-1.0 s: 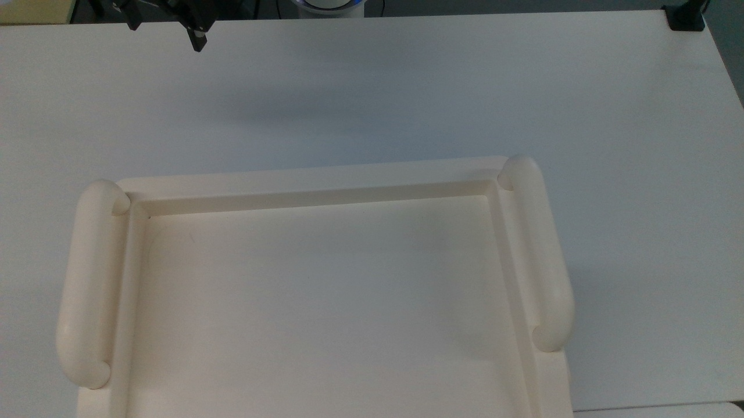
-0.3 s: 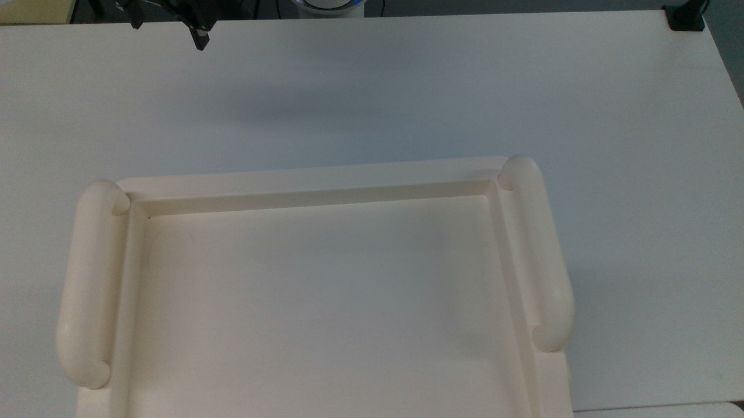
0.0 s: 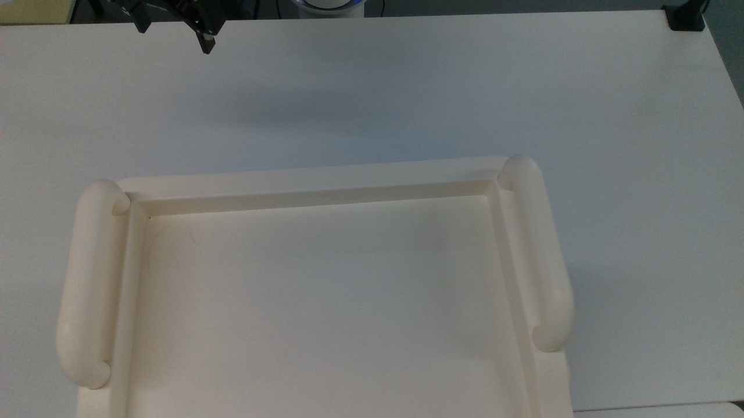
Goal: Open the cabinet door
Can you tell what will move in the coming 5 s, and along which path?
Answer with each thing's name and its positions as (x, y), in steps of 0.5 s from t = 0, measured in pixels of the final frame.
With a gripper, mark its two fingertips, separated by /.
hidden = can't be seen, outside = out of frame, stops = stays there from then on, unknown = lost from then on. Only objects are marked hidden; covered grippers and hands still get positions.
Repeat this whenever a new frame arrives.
cream cabinet door: hidden hidden hidden hidden hidden hidden hidden hidden hidden (274, 146) (247, 137)
gripper: (156, 37)/(212, 56) (162, 39)/(220, 57) (231, 66)/(300, 72) (323, 140)/(400, 136) (374, 201)/(453, 193) (396, 210)/(466, 203) (411, 226)/(458, 224) (420, 228)/(445, 227) (412, 191)/(435, 191) (314, 100)/(361, 98) (201, 8)/(270, 14)

